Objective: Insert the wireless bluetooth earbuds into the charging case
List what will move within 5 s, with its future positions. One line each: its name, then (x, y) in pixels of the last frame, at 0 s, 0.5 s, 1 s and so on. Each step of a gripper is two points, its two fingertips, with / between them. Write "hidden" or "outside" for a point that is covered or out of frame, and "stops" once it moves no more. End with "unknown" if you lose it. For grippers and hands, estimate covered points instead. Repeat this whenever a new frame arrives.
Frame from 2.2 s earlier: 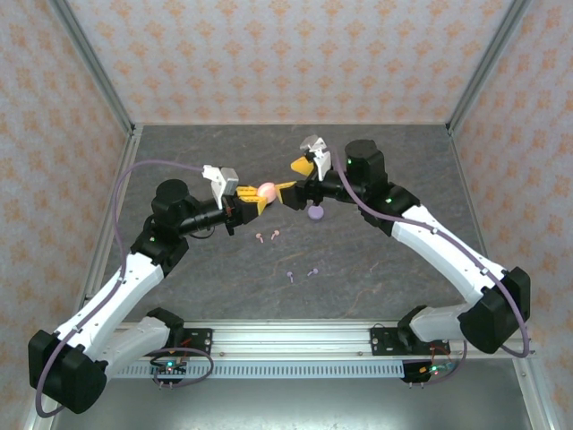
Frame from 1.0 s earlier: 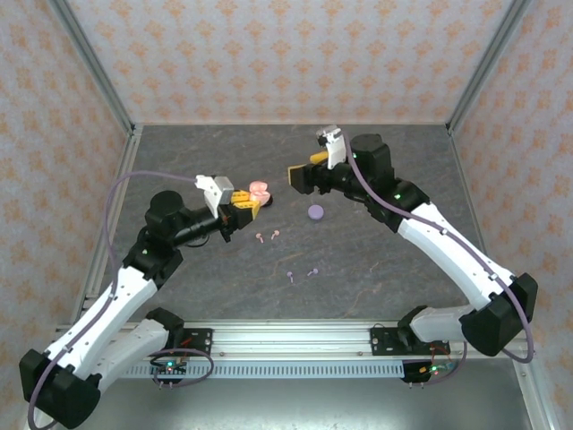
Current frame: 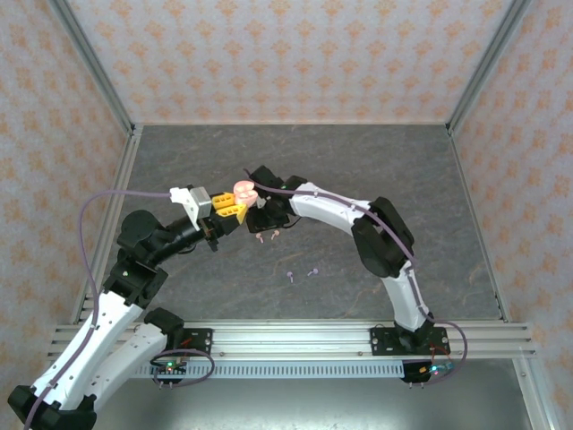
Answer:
pink charging case: (245, 194) (245, 194) (245, 194) (245, 195) (253, 193) (258, 192) (257, 191) (257, 191) (255, 188) stops
pink earbud: (260, 237) (260, 237) (260, 237) (268, 234) hidden (263, 185) (255, 188) stops
robot's left gripper: (242, 200)/(245, 204) (242, 200)/(245, 204) (242, 200)/(245, 204) (242, 200)/(245, 205) (250, 199)/(252, 202) (255, 196)/(257, 199) (255, 195)/(257, 198) (255, 195)/(257, 198) (254, 194)/(256, 197) stops
robot's right gripper: (253, 229)/(263, 226) (256, 235)/(264, 233) (256, 236)/(262, 234) (265, 228)/(269, 226) (288, 170)/(292, 169) (265, 171)/(269, 169) (256, 176)/(260, 174) (256, 179)/(260, 177) (258, 178)/(262, 176) (256, 168)/(260, 166) (252, 170)/(255, 168)

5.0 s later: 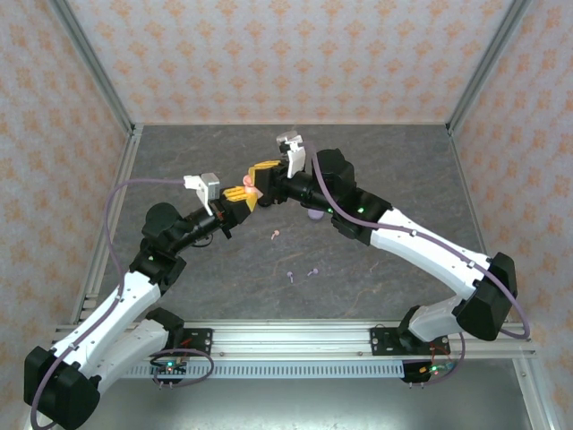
pink charging case: (252, 187) (252, 187) (251, 187) (251, 185) (250, 188) (245, 192) (242, 195) (242, 195) (242, 195) (242, 195) (245, 192)
pink earbud: (252, 190) (251, 190) (250, 190) hidden hidden hidden (239, 197) (239, 197) (239, 197) (240, 197) (243, 194)
robot's left gripper: (252, 191)/(255, 194) (252, 190)/(254, 193) (252, 190)/(254, 193) (251, 189)/(253, 191) (250, 192)/(252, 194) (242, 199)/(245, 201) stops
robot's right gripper: (252, 170)/(255, 168) (249, 172)/(253, 170) (248, 173)/(252, 171) (248, 176)/(252, 174) (246, 178)/(256, 172) (286, 170)/(299, 169) (273, 222)/(286, 222) (269, 229)/(280, 228) (273, 233)/(280, 232) (276, 231)/(281, 231) (284, 180)/(289, 179)

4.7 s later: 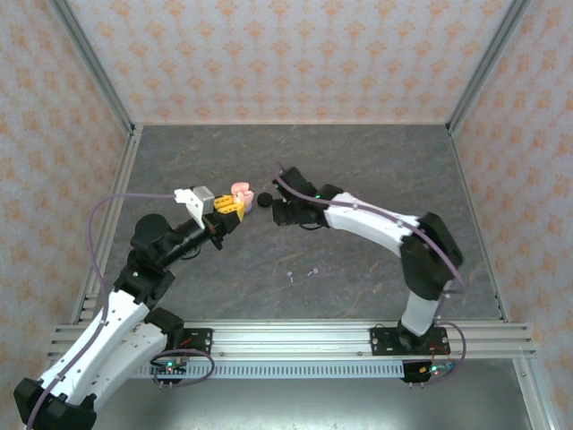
pink charging case: (243, 195) (247, 190) (248, 189) (248, 189) (248, 189) (249, 190) (249, 190) (250, 192) (251, 194) stops
robot's left gripper: (240, 200)/(243, 203) (245, 195)/(247, 198) (246, 194)/(249, 196) (247, 194)/(249, 196) (247, 194)/(249, 196) (247, 194)/(250, 197) (248, 195)/(250, 197) (248, 194)/(250, 197) (250, 195)/(252, 198) (252, 197)/(254, 200) (253, 198)/(256, 201)
robot's right gripper: (278, 214)/(284, 213) (281, 169)/(286, 169) (260, 171)/(264, 171) (252, 175)/(257, 174) (251, 177)/(255, 176) (250, 179)/(255, 178) (250, 180)/(256, 179) (247, 171)/(259, 168) (256, 174)/(275, 168) (245, 186)/(254, 180) (250, 189)/(258, 180)

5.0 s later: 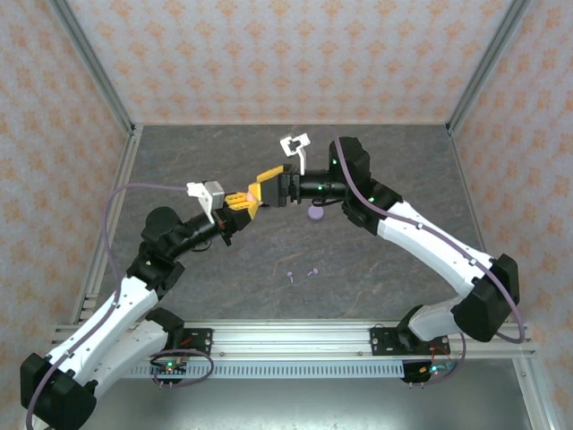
pink charging case: (254, 195) (258, 199) (262, 219) (262, 233) stops
robot's left gripper: (253, 198)/(256, 201) (254, 201)/(257, 203) (261, 224)/(263, 224) (261, 235)/(265, 235) (254, 236)/(267, 234) (234, 213)/(254, 211) (227, 214)/(249, 210) (227, 214)/(249, 210) (227, 213)/(249, 209) (245, 193)/(260, 193) (258, 190)/(267, 193)
robot's right gripper: (251, 189)/(258, 180) (281, 173)/(303, 167) (307, 171)/(335, 174) (314, 178)/(343, 183) (318, 200)/(344, 191) (304, 212)/(320, 199) (305, 220)/(319, 207) (307, 224)/(318, 212) (313, 218)/(321, 209) (291, 202)/(298, 188) (284, 205)/(289, 190)

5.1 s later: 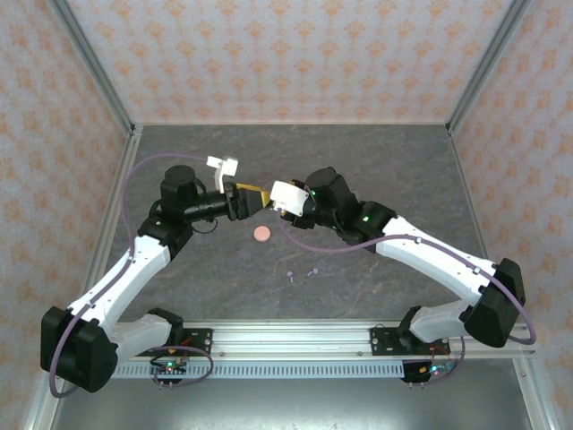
purple charging case: hidden hidden hidden hidden (276, 197) (271, 198) (266, 200) (266, 199) (260, 199) (252, 199) (245, 199)
robot's left gripper: (261, 191)/(270, 195) (274, 196)/(280, 199) (279, 202)/(283, 204) (279, 202)/(281, 203) (267, 203)/(269, 206) (260, 204)/(262, 207) (262, 204)/(264, 207) (262, 205)/(264, 207) (261, 204)/(263, 207) (246, 204)/(248, 207) (244, 206)/(246, 208)
robot's right gripper: (283, 205)/(288, 190) (280, 204)/(285, 189) (280, 206)/(285, 190) (279, 209)/(287, 187) (292, 206)/(307, 181) (280, 199)/(294, 183) (275, 197)/(289, 182) (273, 190)/(287, 176) (280, 191)/(296, 179) (287, 239)/(302, 236) (285, 267)/(298, 265)

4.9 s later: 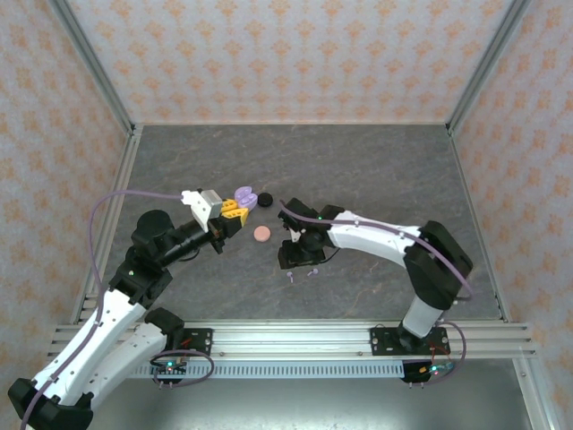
purple charging case: (245, 199) (245, 199) (244, 200) (247, 199) (254, 198) (259, 197) stops
purple earbud: (290, 276) (290, 276) (290, 276) (287, 262) (279, 229) (270, 201) (261, 199) (260, 198) (261, 200) hidden (260, 202)
robot's left gripper: (244, 206)/(246, 208) (243, 206)/(245, 209) (243, 206)/(245, 209) (243, 207)/(245, 209) (248, 205)/(250, 208) (258, 203)/(260, 205) stops
robot's right gripper: (285, 265)/(299, 263) (283, 274)/(295, 272) (287, 276)/(294, 274) (288, 268)/(291, 267) (286, 210)/(289, 209) (271, 198)/(274, 196) (262, 192)/(264, 190) (262, 192)/(264, 189) (261, 197)/(264, 193) (262, 190)/(272, 182) (303, 198)/(319, 196)

